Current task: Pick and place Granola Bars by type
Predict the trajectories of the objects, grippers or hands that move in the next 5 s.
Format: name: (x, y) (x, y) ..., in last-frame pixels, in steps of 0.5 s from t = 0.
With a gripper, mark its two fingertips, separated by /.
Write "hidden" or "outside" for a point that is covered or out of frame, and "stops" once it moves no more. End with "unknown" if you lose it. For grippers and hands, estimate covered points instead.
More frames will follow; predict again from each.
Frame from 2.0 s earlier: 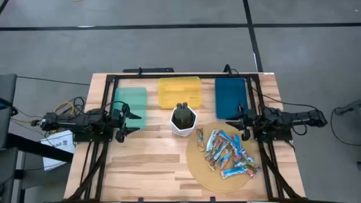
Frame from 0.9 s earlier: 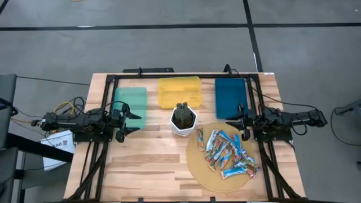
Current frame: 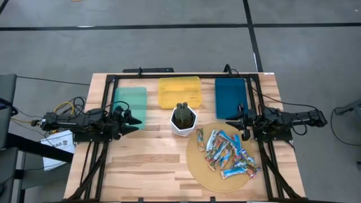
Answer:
robot's right gripper: (225, 122)/(225, 119) (225, 122)/(225, 119) (225, 122)/(225, 119) (225, 122)/(225, 119) (226, 121)/(225, 120) (231, 124)/(231, 123) (240, 147)/(240, 145) (254, 164)/(255, 162) (251, 160)/(252, 158) (249, 160)/(251, 157) (247, 161)/(251, 155)

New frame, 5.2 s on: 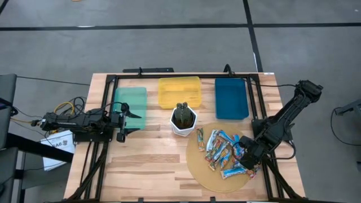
blue and silver granola bar: (247, 157) hidden hidden hidden hidden (218, 147) (214, 134) (216, 141) (206, 157) (193, 157) (187, 149)
robot's left gripper: (141, 118)/(140, 129) (141, 118)/(140, 129) (141, 118)/(140, 129) (141, 118)/(140, 129) (141, 118)/(140, 129) (141, 118)/(140, 129) (141, 118)/(140, 129) (141, 118)/(140, 128) (135, 116)/(129, 124) (128, 110)/(119, 113) (145, 115)/(141, 123)
robot's right gripper: (246, 161)/(250, 155) (245, 162)/(249, 156) (246, 160)/(247, 158) (244, 162)/(244, 162) (230, 160)/(231, 160) (217, 139)/(217, 139) (214, 130)/(214, 130) (218, 138)/(217, 138) (205, 157)/(204, 156) (190, 154)/(190, 153) (187, 146)/(187, 146)

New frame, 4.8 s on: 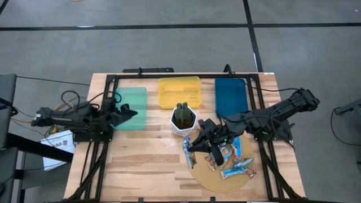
blue and silver granola bar: (188, 152) (186, 145) (187, 142) (186, 141) (185, 139) (185, 138) (185, 138) (184, 139) (174, 136) (147, 123) (129, 112)
robot's left gripper: (138, 113)/(132, 118) (157, 126)/(153, 137) (175, 134)/(170, 147) (180, 126)/(177, 139) (184, 122)/(182, 135) (186, 122)/(185, 134) (185, 128)/(185, 131) (184, 132)/(184, 133) (175, 131)/(175, 132) (145, 116)/(145, 116) (125, 103)/(125, 103)
robot's right gripper: (188, 149)/(187, 149) (186, 143)/(186, 143) (187, 139)/(187, 138) (186, 138)/(186, 138) (185, 136)/(185, 136) (185, 136)/(185, 135) (185, 136)/(185, 135) (185, 138)/(185, 135) (187, 145)/(186, 138) (192, 156)/(190, 147) (192, 155)/(191, 147)

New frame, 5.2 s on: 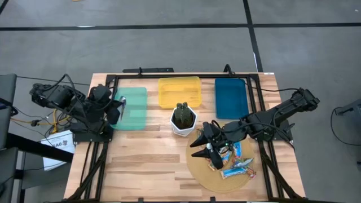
blue and silver granola bar: (122, 108) hidden hidden hidden hidden hidden hidden (133, 124) stops
robot's left gripper: (121, 103)/(122, 103) (122, 107)/(122, 107) (125, 113)/(125, 114) (130, 119)/(130, 119) (134, 122)/(134, 122) (132, 122)/(132, 124) (133, 122)/(133, 123) (139, 114)/(139, 116) (144, 114)/(143, 116) (145, 118)/(144, 120) (143, 117)/(142, 119)
robot's right gripper: (192, 155)/(191, 147) (192, 154)/(191, 146) (194, 154)/(193, 146) (196, 154)/(195, 146) (195, 152)/(194, 145) (195, 152)/(195, 145) (195, 152)/(195, 145) (200, 156)/(200, 150) (227, 168)/(227, 163) (245, 172)/(244, 165) (249, 170)/(248, 164)

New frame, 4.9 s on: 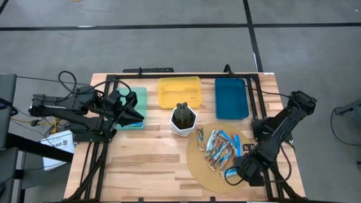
blue granola bar: hidden hidden hidden hidden (226, 166) (213, 159) (204, 148) (187, 139) (176, 129) stops
robot's left gripper: (143, 118)/(142, 119) (143, 117)/(142, 119) (144, 117)/(143, 119) (144, 117)/(143, 119) (144, 118)/(143, 119) (144, 118)/(143, 119) (144, 116)/(143, 118) (157, 120)/(157, 121) (163, 121)/(162, 127) (167, 118)/(166, 125) (171, 118)/(170, 125)
robot's right gripper: (250, 172)/(248, 165) (250, 165)/(249, 159) (248, 163)/(248, 161) (246, 166)/(246, 166) (235, 169)/(235, 169) (214, 163)/(214, 163) (207, 152)/(207, 152) (187, 143)/(187, 143) (175, 133)/(175, 133) stops

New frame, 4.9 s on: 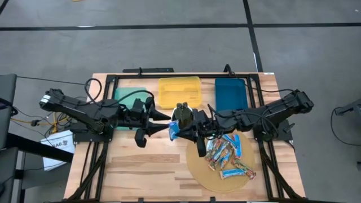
blue granola bar: (174, 130) (175, 128) (175, 128) (175, 129) (174, 130) (170, 129) (161, 126) (146, 120) (131, 114) hidden hidden
robot's left gripper: (170, 117)/(169, 124) (173, 120)/(172, 128) (174, 122)/(172, 129) (178, 124)/(177, 131) (177, 128)/(177, 129) (177, 131)/(177, 131) (158, 121)/(158, 121) (135, 110)/(135, 110) (129, 110)/(129, 110) (123, 116)/(123, 116) (122, 116)/(122, 116)
robot's right gripper: (175, 133)/(175, 133) (175, 133)/(175, 133) (175, 134)/(175, 134) (175, 133)/(175, 133) (175, 133)/(175, 133) (175, 136)/(174, 131) (184, 152)/(183, 144) (202, 165)/(201, 157) (205, 167)/(204, 160) (209, 166)/(208, 158) (209, 165)/(209, 158)

